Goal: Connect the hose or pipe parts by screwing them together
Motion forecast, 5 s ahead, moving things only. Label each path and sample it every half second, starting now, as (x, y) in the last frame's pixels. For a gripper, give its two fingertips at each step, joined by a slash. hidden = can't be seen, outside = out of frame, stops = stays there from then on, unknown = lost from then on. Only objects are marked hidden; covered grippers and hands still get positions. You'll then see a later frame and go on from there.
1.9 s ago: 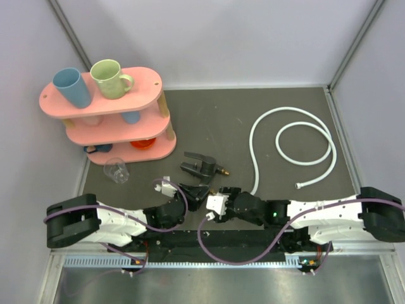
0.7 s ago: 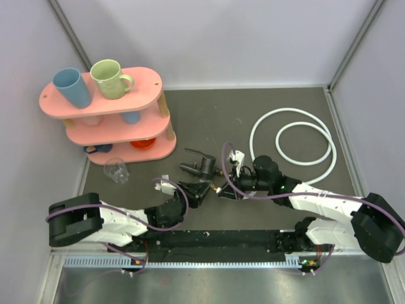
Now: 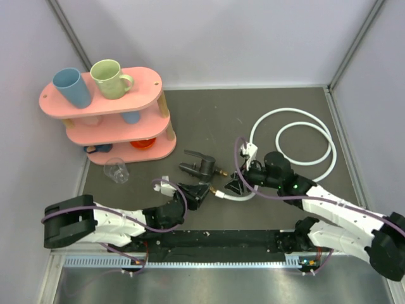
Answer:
robot's right gripper: (224, 185)/(230, 177) (218, 204)/(224, 186) (217, 190)/(218, 187) (215, 192)/(217, 189) (215, 198)/(216, 196) (217, 194)/(224, 184) (218, 205)/(224, 187) (217, 192)/(218, 189) (214, 196)/(215, 193) (211, 198)/(214, 193) (215, 194)/(222, 178)

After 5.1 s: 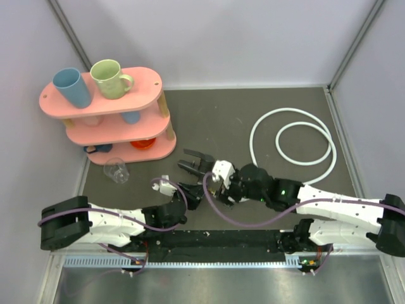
robot's right gripper: (216, 196)/(222, 180) (217, 198)/(223, 182) (216, 192)/(217, 190) (217, 192)/(218, 190) (216, 195)/(218, 191) (217, 202)/(223, 186) (220, 198)/(224, 187) (219, 192)/(220, 188) (219, 199)/(220, 196) (219, 195)/(224, 184) (221, 203)/(227, 186)

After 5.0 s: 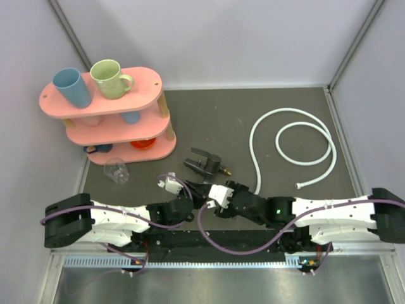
robot's right gripper: (221, 203)/(227, 187) (222, 191)/(223, 190) (220, 193)/(221, 190) (217, 197)/(218, 196) (215, 197)/(223, 179) (219, 201)/(226, 185) (217, 190)/(219, 187) (218, 192)/(219, 189) (218, 194)/(221, 188) (219, 198)/(226, 183) (219, 198)/(224, 187)

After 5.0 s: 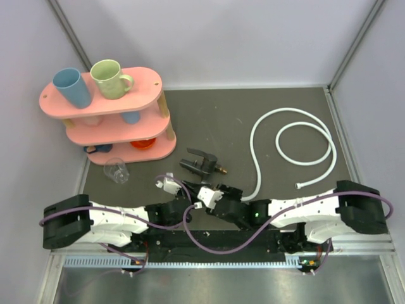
robot's right gripper: (220, 200)/(225, 187) (219, 191)/(220, 188) (218, 194)/(219, 191) (220, 194)/(225, 186) (218, 201)/(225, 184) (224, 194)/(226, 190) (222, 192)/(224, 188) (222, 198)/(223, 196) (223, 202)/(231, 186) (224, 195)/(230, 185) (224, 192)/(226, 188)

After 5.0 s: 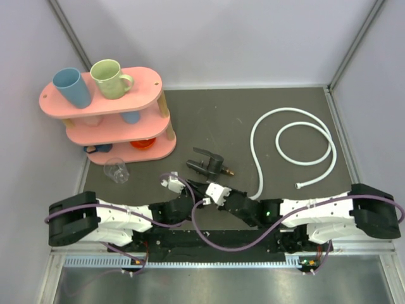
robot's right gripper: (224, 192)/(226, 188) (223, 197)/(225, 194) (224, 198)/(229, 191) (224, 202)/(232, 187) (224, 195)/(230, 184) (225, 190)/(227, 188) (226, 193)/(227, 191) (227, 197)/(236, 185) (224, 200)/(233, 183) (225, 189)/(226, 188) (226, 191)/(227, 188)

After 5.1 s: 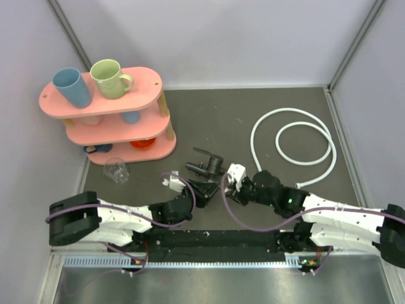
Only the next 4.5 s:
robot's right gripper: (226, 191)/(227, 188) (224, 196)/(229, 188) (224, 199)/(233, 182) (223, 200)/(228, 186) (221, 190)/(223, 187) (218, 199)/(219, 197) (217, 202)/(224, 189) (219, 204)/(225, 192) (225, 194)/(226, 192) (225, 194)/(226, 191)

